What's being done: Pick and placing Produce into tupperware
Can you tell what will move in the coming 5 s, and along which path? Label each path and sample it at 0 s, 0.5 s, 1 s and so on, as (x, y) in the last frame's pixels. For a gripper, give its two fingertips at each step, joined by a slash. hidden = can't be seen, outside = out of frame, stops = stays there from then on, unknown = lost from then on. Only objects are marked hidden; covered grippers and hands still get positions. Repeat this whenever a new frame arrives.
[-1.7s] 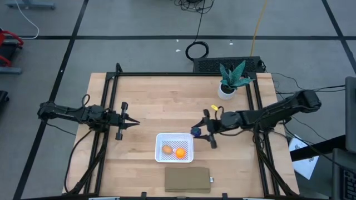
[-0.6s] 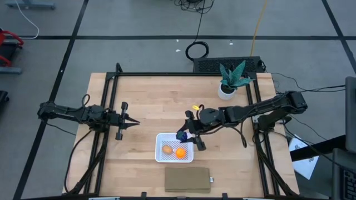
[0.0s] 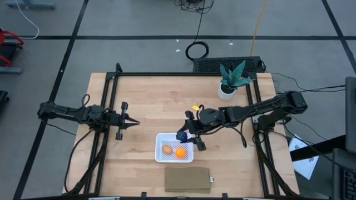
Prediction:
purple fruit: (181, 136) (179, 137) (176, 138) (175, 139) (179, 140) (180, 142) (181, 144) (180, 145) (180, 146) (179, 146) hidden
robot's right gripper: (180, 141)/(178, 133) (179, 139)/(177, 130) (176, 141)/(174, 133) (176, 144)/(174, 136) (181, 145)/(180, 137) (181, 146)/(180, 139) (181, 148)/(180, 141) (181, 150)/(179, 143) (180, 150)/(179, 143) (179, 151)/(178, 144) (178, 149)/(176, 142)

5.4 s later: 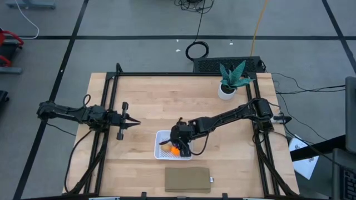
brown potato: (166, 147) (166, 147) (164, 144) (168, 140) (169, 141) (168, 140) (169, 138) (171, 138) stops
orange fruit: (175, 151) (176, 151) (171, 152) (176, 152) (185, 152) (185, 152) (187, 151) (188, 152) (190, 154) stops
white plastic basket: (173, 145) (173, 145) (174, 145) (174, 145) (174, 144) (175, 143) (176, 143) (177, 143) (179, 142) stops

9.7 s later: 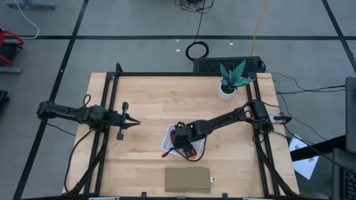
robot's right gripper: (180, 148)/(177, 140) (180, 148)/(177, 139) (180, 148)/(177, 139) (181, 148)/(178, 138) (181, 147)/(177, 136) (180, 148)/(178, 142) (179, 144)/(179, 144) (175, 140)/(175, 140) (179, 136)/(179, 136) (191, 118)/(191, 118) (211, 108)/(211, 108)

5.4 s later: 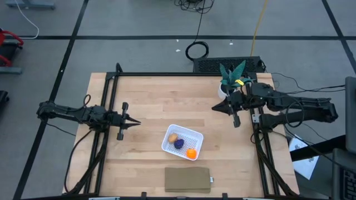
robot's right gripper: (213, 108)/(213, 108) (217, 110)/(217, 110) (223, 110)/(223, 110) (221, 110)/(221, 110) (219, 116)/(219, 116) (221, 117)/(221, 117) (220, 119)/(220, 119) (220, 119)/(220, 119) (219, 121)/(219, 121) (219, 122)/(219, 122) (218, 125)/(218, 125)

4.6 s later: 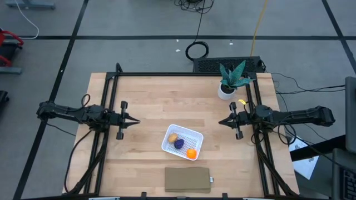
orange fruit: (191, 153) (191, 153) (191, 153) (191, 153) (191, 153) (191, 153) (190, 152) (190, 150) (187, 148) (183, 147) (182, 147)
robot's left gripper: (140, 122)/(140, 123) (142, 117)/(142, 119) (145, 119)/(145, 120) stops
robot's right gripper: (219, 122)/(219, 122) (218, 126)/(218, 126) (213, 134)/(213, 134) (209, 145)/(209, 145) (206, 151)/(206, 151) (203, 152)/(203, 152) (199, 147)/(199, 147) (198, 143)/(198, 143) (196, 139)/(196, 139) stops

